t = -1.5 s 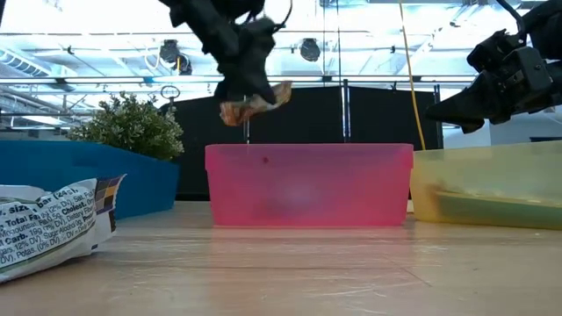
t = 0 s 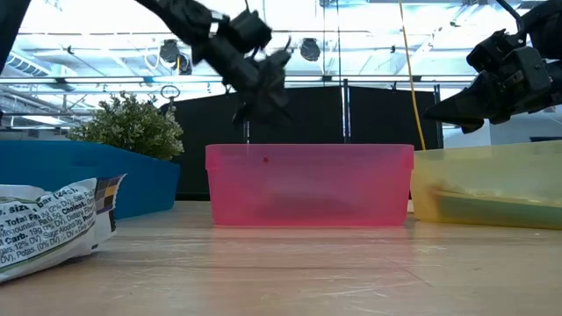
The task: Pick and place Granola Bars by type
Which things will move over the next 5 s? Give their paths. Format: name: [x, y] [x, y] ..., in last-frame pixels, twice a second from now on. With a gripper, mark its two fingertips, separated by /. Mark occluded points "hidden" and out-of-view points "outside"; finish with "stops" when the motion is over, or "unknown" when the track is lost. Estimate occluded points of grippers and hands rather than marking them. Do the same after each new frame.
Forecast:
robot's left gripper: [291, 127]/[299, 117] [273, 151]/[283, 146] [265, 180]/[276, 177] [269, 197]/[281, 193] [273, 195]/[273, 195] [290, 99]/[291, 99] [289, 117]/[289, 117] [291, 172]/[291, 171] [297, 155]/[295, 153] [301, 130]/[307, 123] [300, 153]/[311, 146]

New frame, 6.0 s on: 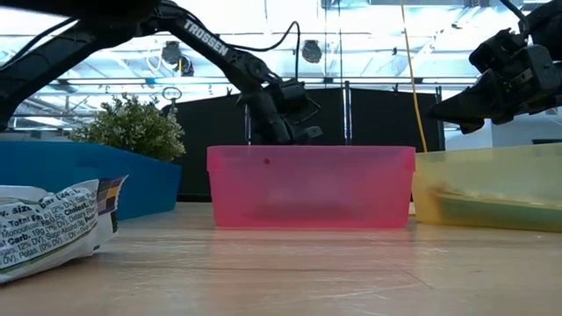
white and orange granola bar: hidden hidden hidden hidden hidden hidden hidden hidden hidden [306, 107] [319, 159]
robot's left gripper: [291, 187]/[308, 180] [290, 187]/[304, 183] [324, 121]/[324, 121] [277, 51]/[277, 51] [222, 59]/[222, 59] [190, 49]/[190, 49] [189, 59]/[189, 58] [190, 63]/[188, 62] stops
robot's right gripper: [429, 109]/[426, 112] [429, 109]/[426, 112] [426, 93]/[422, 97] [395, 30]/[396, 34] [330, 94]/[333, 96] [323, 163]/[325, 164] [308, 174]/[315, 177] [295, 197]/[308, 200] [293, 181]/[294, 181] [295, 85]/[295, 86] [317, 146]/[317, 149]

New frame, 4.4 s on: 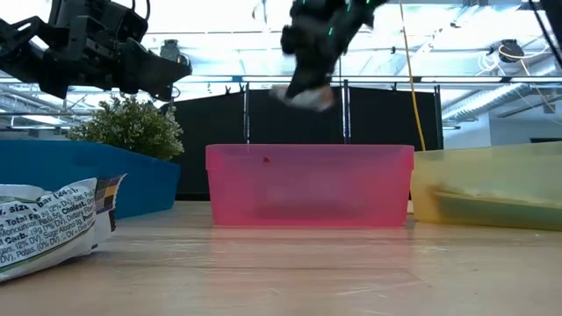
white and orange granola bar: [304, 97] [317, 148] [327, 190] [327, 190] [327, 190] [327, 190] [327, 193] [327, 199] [327, 205] stops
robot's left gripper: [189, 67]/[189, 67] [189, 66]/[188, 65] [190, 67]/[187, 65] [189, 67]/[188, 67] [190, 67]/[188, 65] [176, 78]/[175, 77] [60, 43]/[59, 42] outside outside outside outside
robot's right gripper: [287, 98]/[288, 99] [321, 141]/[321, 142] [306, 118]/[305, 134] [391, 43]/[386, 54] [423, 66]/[419, 72] [425, 81]/[421, 88] [425, 85]/[421, 91] [425, 90]/[421, 97] [424, 74]/[419, 81] stops

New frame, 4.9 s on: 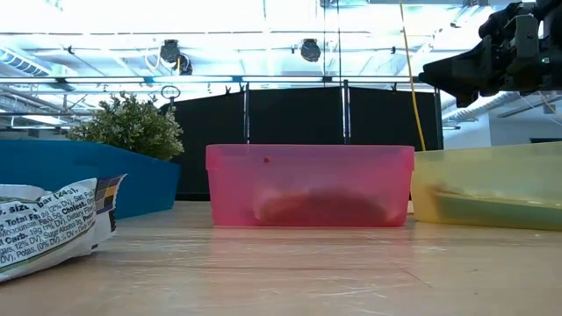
blue plastic bin: [83, 180] [83, 180] [83, 180] [83, 180] [83, 180] [83, 180] [83, 179] [81, 179] [76, 180] [70, 180] [70, 180]
robot's left gripper: outside outside outside outside [97, 118]/[96, 118] [111, 132]/[107, 125] [22, 75]/[2, 43] outside outside outside outside

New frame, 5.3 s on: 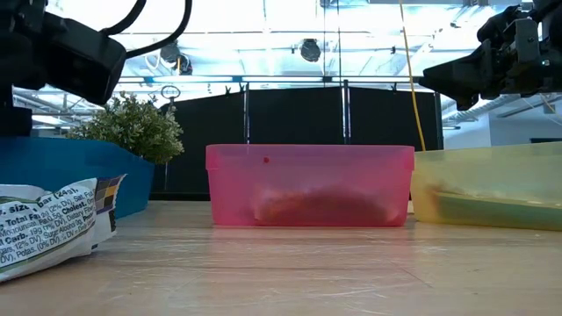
white and purple granola bar: [22, 202] [36, 164] [49, 127] [64, 119] [70, 121] [70, 121] [68, 122] [63, 125] hidden hidden hidden
robot's left gripper: outside outside outside [61, 37]/[61, 36] [37, 62]/[37, 61] [147, 32]/[147, 13] [130, 111]/[125, 102] [70, 134]/[63, 136] [65, 86]/[59, 80] [38, 167]/[17, 154] [47, 195]/outside

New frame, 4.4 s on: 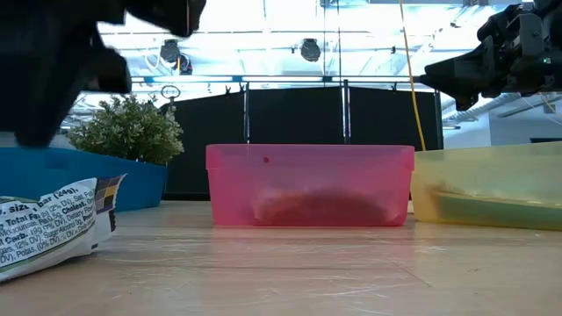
white granola bar with nutrition label: [53, 226] [53, 226] [53, 226] [50, 189] [46, 142] [42, 95] hidden hidden hidden hidden hidden
robot's left gripper: [42, 145]/[21, 130] [52, 183]/[11, 153] [2, 260]/outside outside [103, 48]/[101, 45] [57, 92]/[56, 92] [39, 195]/[38, 195] [65, 187]/[63, 185] [34, 223]/[27, 218] [124, 144]/[119, 134] [151, 62]/[147, 55]

